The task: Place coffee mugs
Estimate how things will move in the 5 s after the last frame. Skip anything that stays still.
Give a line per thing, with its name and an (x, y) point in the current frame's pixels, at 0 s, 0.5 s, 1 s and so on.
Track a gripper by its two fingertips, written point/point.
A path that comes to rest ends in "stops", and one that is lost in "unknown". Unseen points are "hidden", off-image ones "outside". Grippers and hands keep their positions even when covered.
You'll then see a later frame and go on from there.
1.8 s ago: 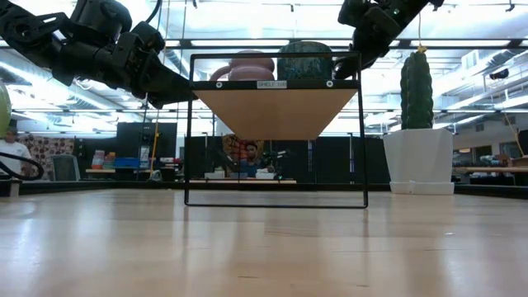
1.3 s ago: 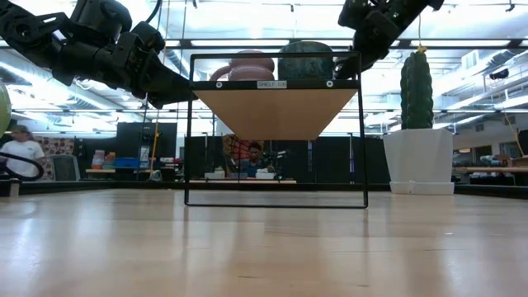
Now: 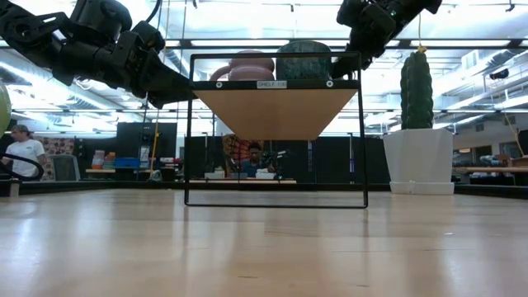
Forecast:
robot's left gripper: (199, 95)/(195, 86) (199, 95)/(195, 87) (199, 96)/(195, 87) (195, 86)/(189, 75) (182, 64)/(174, 50) (92, 93)/(82, 71) (32, 59)/(33, 20) (20, 32)/outside (23, 22)/outside outside outside
robot's right gripper: (333, 70)/(331, 75) (333, 69)/(331, 76) (342, 51)/(340, 62) (368, 12)/(363, 26) (367, 26)/(361, 39) (364, 10)/(351, 18) (355, 25)/(344, 26) (341, 18)/(334, 18) (335, 24)/(329, 24) stops

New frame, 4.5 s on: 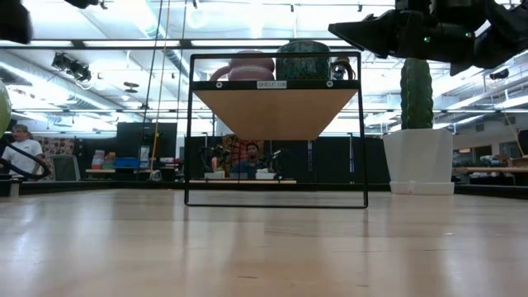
light green mug with white handle: (0, 124) (0, 124) (0, 124) (0, 123) (25, 122) (38, 123) (38, 124) (35, 96) (45, 62) (97, 56) (138, 81)
robot's left gripper: outside outside outside outside (61, 160)/(58, 159) (112, 158)/(109, 157) (110, 160)/(106, 160) (79, 125)/(76, 124) (48, 102)/(47, 100) (113, 79)/(113, 77) (142, 121)/(142, 120)
robot's right gripper: (334, 26)/(328, 26) (334, 26)/(328, 27) (334, 25)/(329, 25) (334, 27)/(328, 30) (334, 34)/(327, 38) (330, 37)/(323, 43) (337, 33)/(331, 38) (340, 32)/(333, 38) (350, 33)/(342, 37) (381, 31)/(365, 35) (391, 25)/(372, 32)

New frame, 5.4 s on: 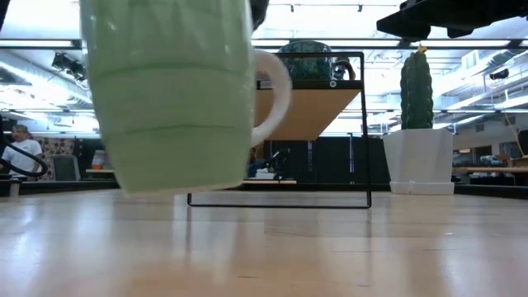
light green mug with white handle: (177, 83) (180, 118) (178, 123) stops
robot's left gripper: (174, 126)/(175, 124) (182, 154)/(183, 152) (196, 154)/(202, 145) (212, 69)/(208, 50) outside outside outside outside (151, 17)/outside stops
robot's right gripper: (402, 17)/(377, 26) (403, 13)/(377, 23) (403, 13)/(377, 24) (406, 8)/(379, 19) outside/(376, 4) outside outside (297, 34)/(281, 55) (294, 72)/(277, 88) (303, 32)/(288, 54) (302, 62)/(289, 79)

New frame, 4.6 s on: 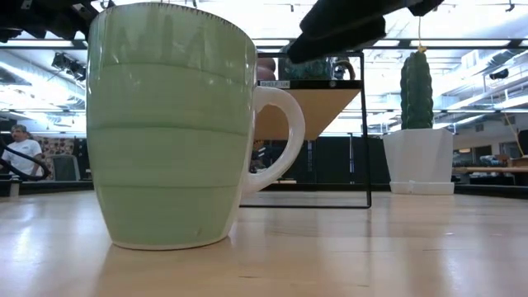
light green mug with white handle: (178, 123) (173, 123) (167, 121) (163, 121) (161, 122) (160, 123) (166, 115) (182, 95) (209, 66) (253, 25) (294, 0)
robot's left gripper: (151, 17)/outside (152, 18)/outside (151, 20)/outside (151, 21)/outside (151, 20)/outside (151, 20)/outside (151, 24)/outside (151, 24)/outside (150, 29)/(127, 1) stops
robot's right gripper: (306, 35)/(292, 58) (297, 94)/(284, 103) (285, 102)/(267, 119) (252, 74)/(253, 100) (252, 95)/(256, 112) (251, 98)/(252, 106) (255, 104)/(255, 111) (267, 89)/(265, 97) (282, 33)/(280, 43) outside outside

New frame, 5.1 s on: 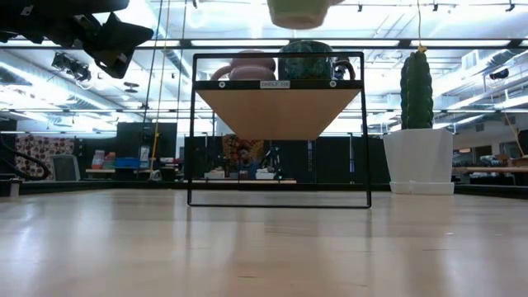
light green mug with white handle: (301, 0) (320, 10) (322, 41) (320, 48) (319, 51) (319, 51) (319, 51) (317, 51) (314, 52) stops
robot's right gripper: outside outside (353, 27)/(351, 33) (350, 39)/(348, 44) (349, 37)/(347, 46) (351, 21)/(346, 38) (359, 31)/(355, 46) (347, 33)/(345, 47) (338, 42)/(335, 55) (342, 36)/(338, 49) (348, 27)/(344, 37)

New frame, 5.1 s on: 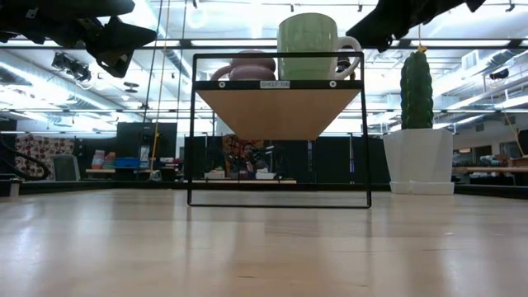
robot's left gripper: (154, 34)/(135, 8) (156, 36)/(139, 11) (156, 37)/(139, 10) (156, 37)/(139, 11) (158, 39)/(142, 14) (158, 39)/(142, 14) (158, 37)/(142, 12) (157, 21)/outside (98, 44)/(89, 6) (54, 10)/outside outside
robot's right gripper: (347, 33)/(343, 43) (343, 41)/(339, 48) (332, 61)/(329, 68) (330, 60)/(328, 67) (336, 55)/(333, 62) (331, 61)/(329, 69) (334, 53)/(331, 61) (348, 26)/(344, 35) (366, 9)/(355, 20) outside/(361, 4) outside/(360, 5)

